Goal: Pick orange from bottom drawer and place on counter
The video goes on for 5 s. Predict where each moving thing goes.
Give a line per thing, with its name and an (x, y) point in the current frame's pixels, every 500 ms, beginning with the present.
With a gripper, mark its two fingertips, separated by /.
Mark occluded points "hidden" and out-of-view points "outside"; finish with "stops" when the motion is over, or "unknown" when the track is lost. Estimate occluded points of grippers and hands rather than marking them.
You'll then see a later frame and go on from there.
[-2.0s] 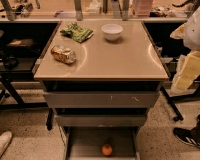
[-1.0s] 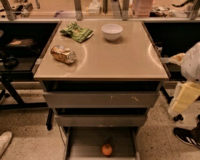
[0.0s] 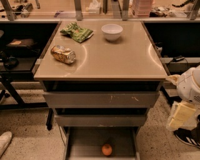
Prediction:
robot gripper: (166, 78)/(170, 129) (159, 104)/(160, 148) (157, 112)/(157, 155) (152, 120)/(151, 157) (145, 130)/(145, 159) (142, 134)/(142, 159) (139, 136)/(140, 159) (136, 138)/(138, 159) (134, 139)/(136, 159) (133, 140)/(134, 159) (129, 139)/(129, 159)

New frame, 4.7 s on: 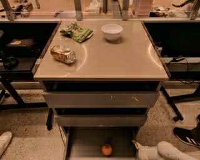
orange: (107, 150) (107, 150) (107, 150) (107, 150) (107, 150) (107, 150) (107, 150) (107, 150) (107, 150) (109, 150) (114, 150)
robot gripper: (132, 141)/(133, 159) (127, 138)/(127, 159) (122, 137)/(123, 159) (117, 137)/(119, 159) (114, 137)/(116, 159) (110, 136)/(113, 159) (107, 138)/(110, 159) (105, 141)/(106, 158) (105, 143)/(105, 157) (107, 143)/(107, 157) (112, 143)/(112, 157)

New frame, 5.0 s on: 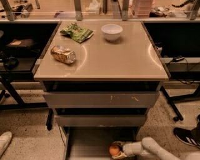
orange: (114, 150) (122, 144) (125, 139) (126, 139) (131, 135) (138, 129) (140, 125) (137, 122) (131, 113) (127, 99) (129, 86)
robot gripper: (112, 143)/(112, 157) (119, 136)/(119, 151) (122, 131)/(122, 147) (123, 131)/(123, 147) (128, 127)/(128, 144) (134, 120)/(135, 139) (136, 116)/(137, 135) (133, 113)/(134, 133) (125, 103)/(128, 123) (120, 89)/(125, 111) (123, 74)/(126, 98)

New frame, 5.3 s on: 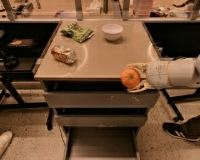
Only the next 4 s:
orange: (131, 78) (129, 71) (126, 60) (123, 49) (126, 47) (126, 47) stops
robot gripper: (126, 66)/(127, 91) (125, 60)/(125, 83) (122, 49)/(122, 71) (120, 39)/(120, 60) (124, 37)/(120, 57) (126, 39)/(120, 56) (125, 41)/(118, 57) stops

